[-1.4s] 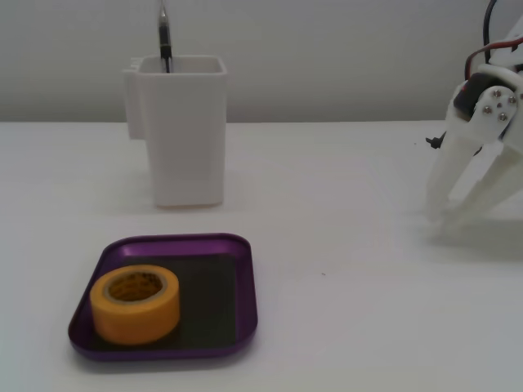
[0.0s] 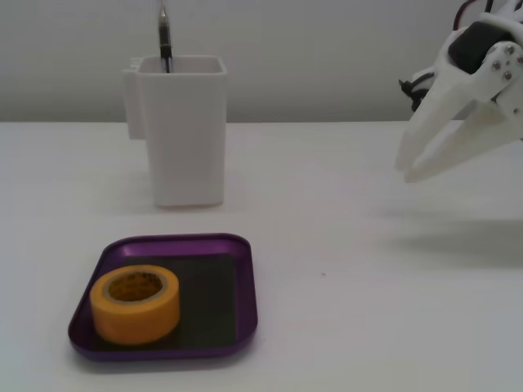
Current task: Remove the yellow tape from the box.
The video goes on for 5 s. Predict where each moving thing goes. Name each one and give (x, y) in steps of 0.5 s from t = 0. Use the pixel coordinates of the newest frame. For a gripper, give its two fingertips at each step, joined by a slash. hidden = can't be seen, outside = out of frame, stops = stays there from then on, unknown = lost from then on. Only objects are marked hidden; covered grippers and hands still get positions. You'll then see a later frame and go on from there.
yellow tape roll: (135, 304) (135, 304) (135, 304) (135, 304) (135, 303) (136, 302) (135, 269) (156, 182) (236, 123) (307, 186) (331, 248)
white robot gripper: (400, 168)/(408, 180) (361, 172)/(388, 175) (296, 195)/(338, 193) (206, 236)/(255, 234) (159, 265)/(211, 263) (151, 292)/(201, 290) (152, 268)/(192, 274) (173, 182)/(203, 197) (249, 122)/(278, 140) (321, 176)/(346, 186) (349, 229)/(370, 233)

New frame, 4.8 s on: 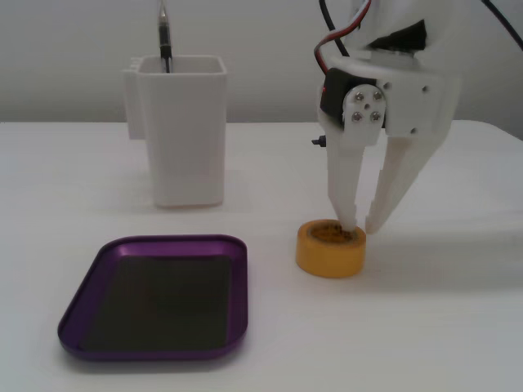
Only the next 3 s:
white robot gripper: (349, 229)/(370, 233) outside outside (402, 174)/(435, 196) (417, 211)/(444, 224) (432, 218)/(444, 224) (431, 219)/(441, 229)

